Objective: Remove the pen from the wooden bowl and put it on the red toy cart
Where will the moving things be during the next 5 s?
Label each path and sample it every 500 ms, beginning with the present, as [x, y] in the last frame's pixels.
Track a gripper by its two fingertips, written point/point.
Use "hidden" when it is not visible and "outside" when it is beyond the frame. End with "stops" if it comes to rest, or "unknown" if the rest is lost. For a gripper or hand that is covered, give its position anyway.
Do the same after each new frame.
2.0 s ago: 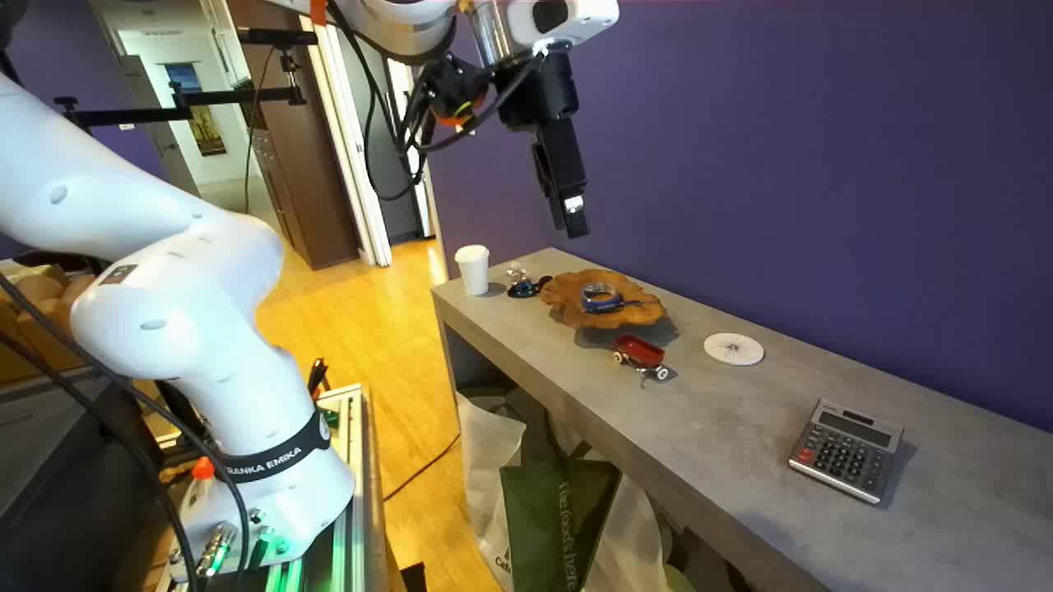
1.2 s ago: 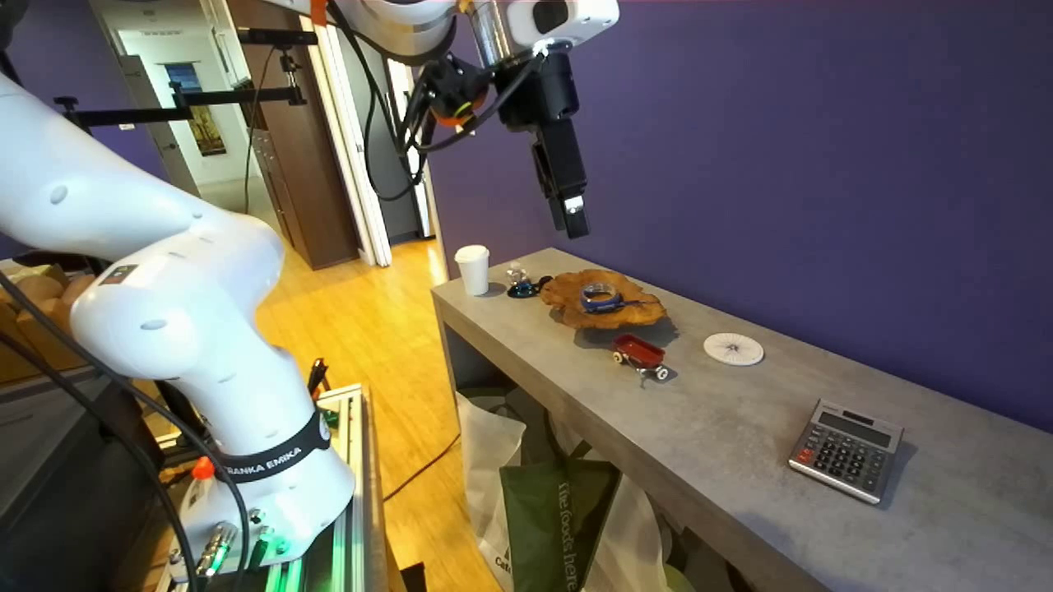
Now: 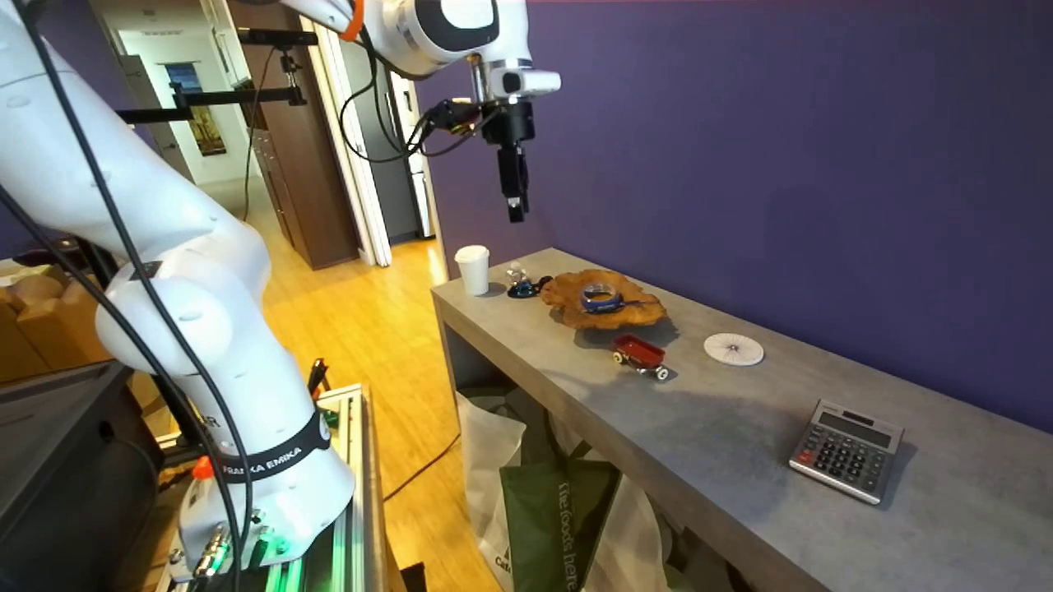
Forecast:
gripper: [521, 221]/[526, 213] [543, 243]/[555, 226] [568, 271]/[577, 251] [568, 267]/[577, 247] [566, 282]/[575, 263] [587, 302]/[597, 283] [610, 310]/[620, 290] [621, 312]/[627, 300] [624, 307]/[626, 302] [627, 298]/[628, 295] [652, 286]/[654, 283]

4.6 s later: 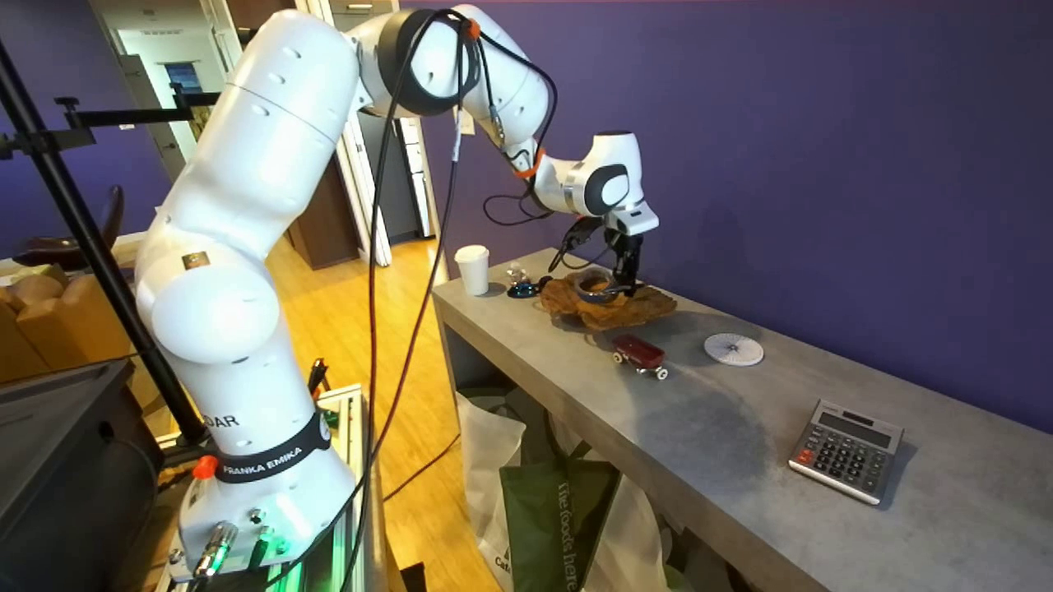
dark pen: [624, 289] [638, 306] [653, 323] [664, 339] [642, 344] [636, 344] stops
gripper: [630, 295]/[632, 292] [658, 287]/[660, 284] [685, 313]/[688, 310] [670, 348]/[674, 345] [646, 357]/[650, 355] [643, 356]/[648, 354] [646, 356]/[652, 354] [646, 356]/[652, 355] [646, 356]/[652, 355] [644, 356]/[651, 355] [633, 354]/[661, 352]

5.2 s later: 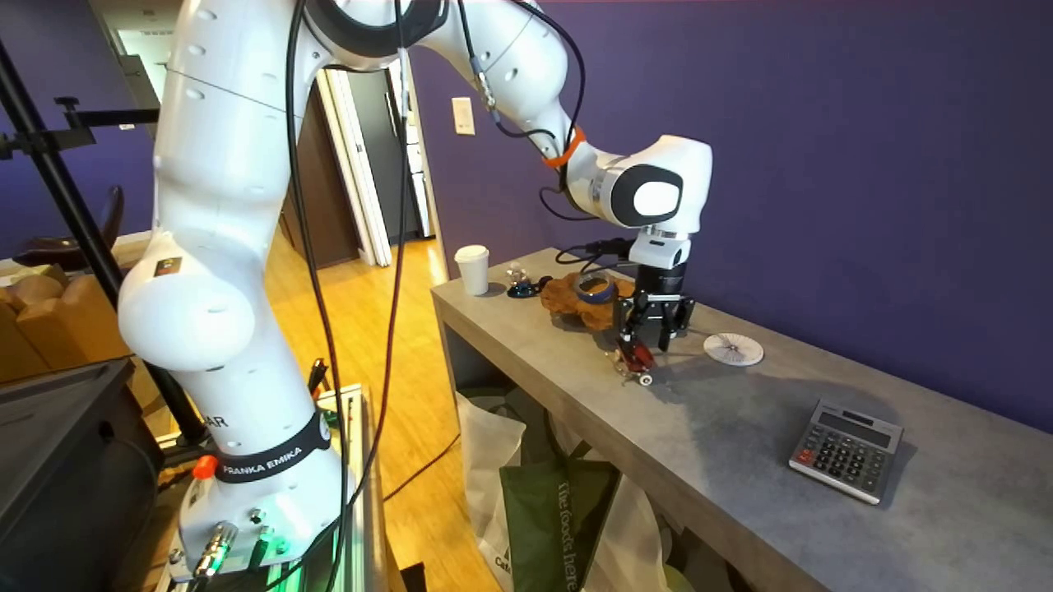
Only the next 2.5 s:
gripper: [631, 352]/[663, 350] [631, 315]/[667, 304] [611, 267]/[632, 253] [593, 239]/[596, 226] stops

